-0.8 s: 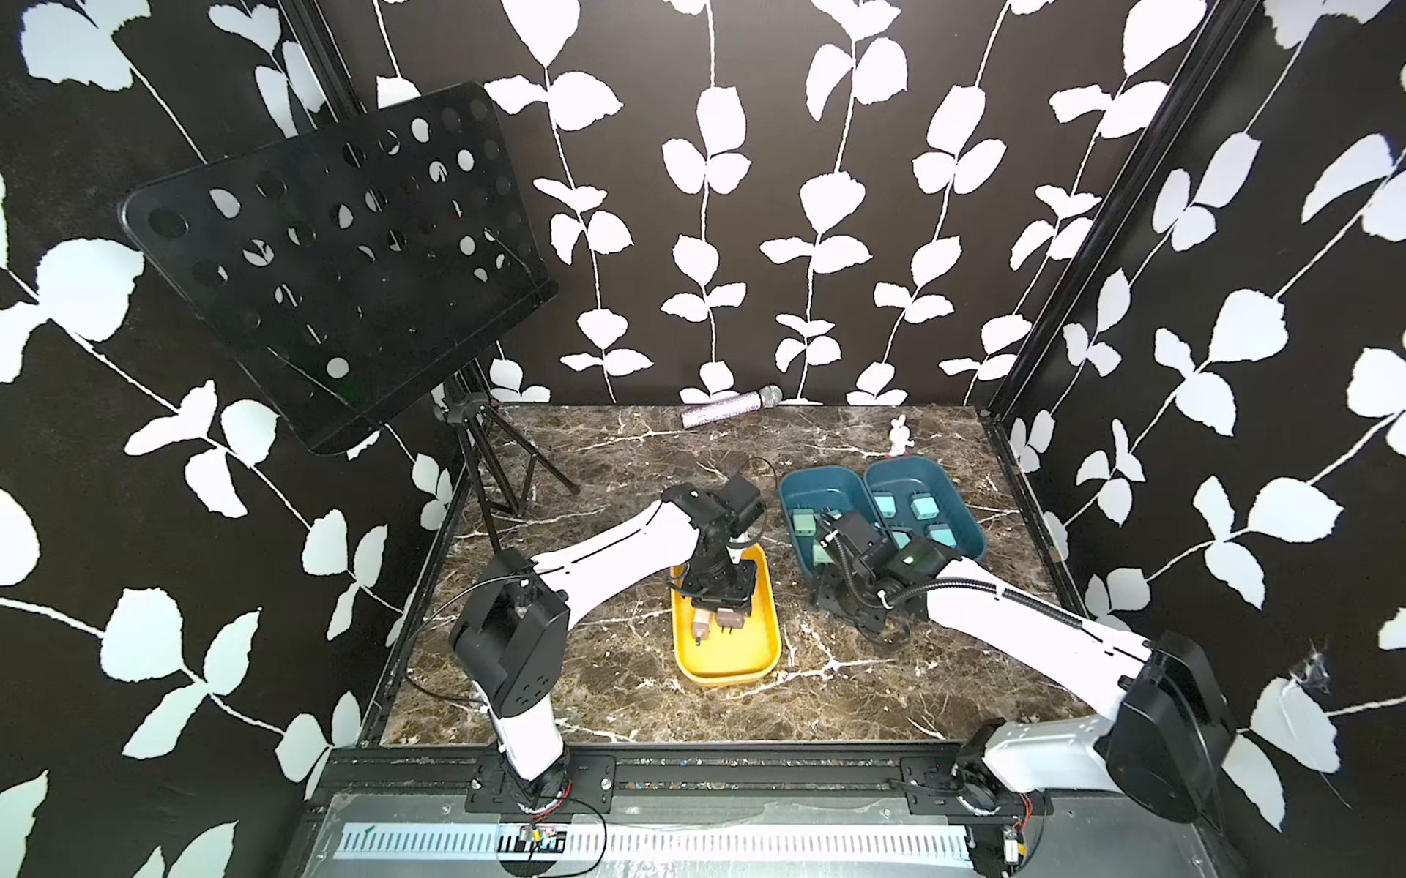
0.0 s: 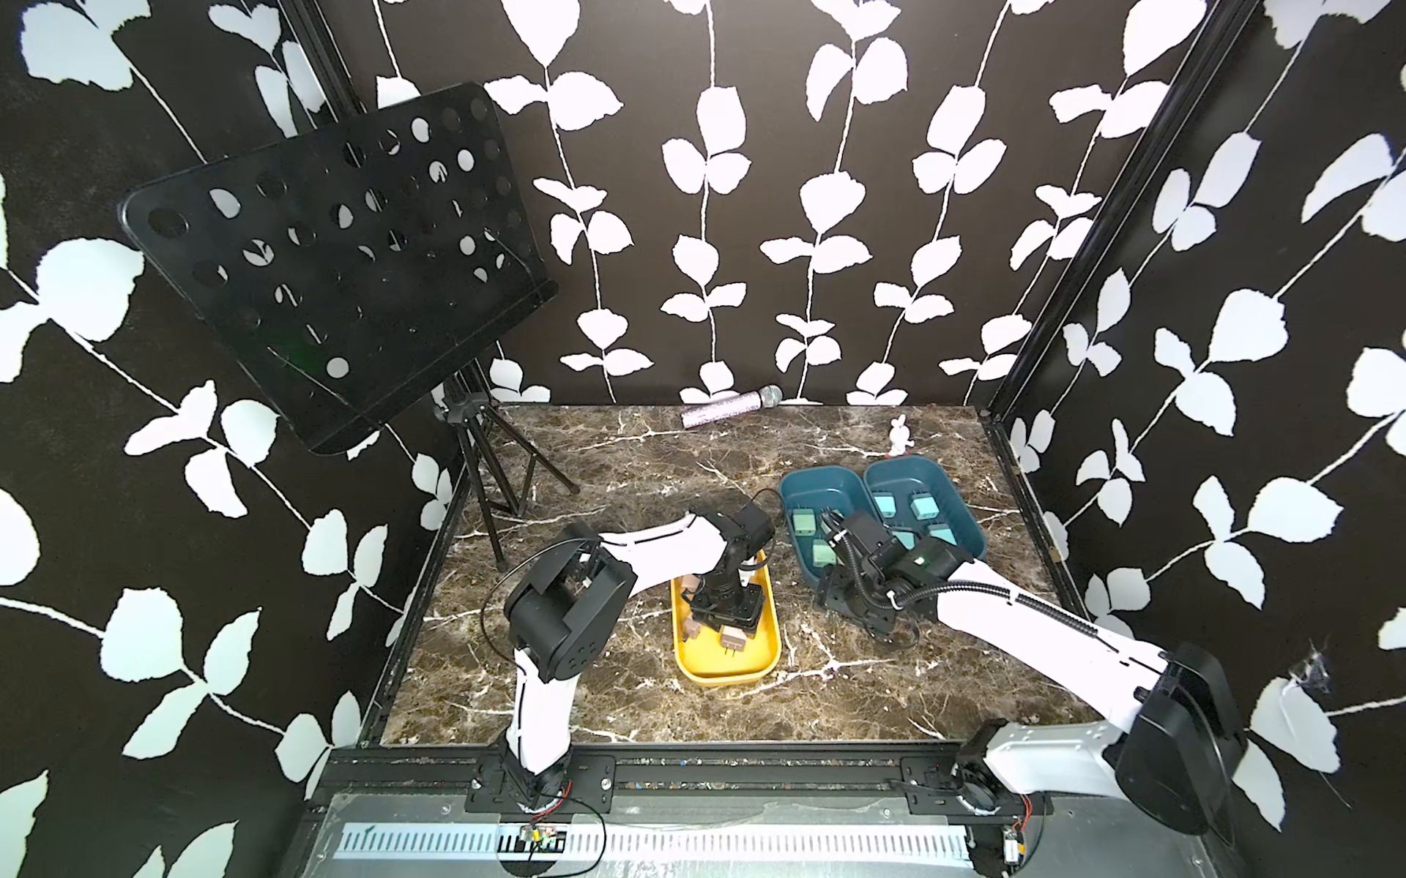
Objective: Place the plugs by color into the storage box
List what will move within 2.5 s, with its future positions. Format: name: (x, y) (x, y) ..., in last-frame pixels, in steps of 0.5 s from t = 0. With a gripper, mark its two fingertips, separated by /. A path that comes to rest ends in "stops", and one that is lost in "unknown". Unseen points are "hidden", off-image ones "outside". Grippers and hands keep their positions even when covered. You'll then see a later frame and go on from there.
teal storage box: (923, 511) (923, 511) (922, 511) (923, 504) (928, 487) (929, 481)
light blue plug: (885, 503) (885, 503) (885, 503) (887, 496) (891, 479) (894, 472)
light blue plug: (923, 505) (923, 505) (923, 505) (924, 498) (929, 481) (931, 474)
light blue plug: (901, 538) hidden hidden (902, 530) (907, 511) (910, 505)
light blue plug: (940, 536) hidden hidden (939, 529) (942, 511) (945, 505)
robot's left gripper: (719, 627)/(751, 634) (730, 576)/(766, 582) (582, 527)/(639, 534) (558, 547)/(609, 557) (543, 520)/(593, 522) (546, 517)/(596, 519)
robot's right gripper: (818, 598)/(854, 616) (840, 567)/(876, 587) (916, 537)/(974, 559) (931, 569)/(989, 579) (933, 533)/(989, 544) (924, 531)/(978, 540)

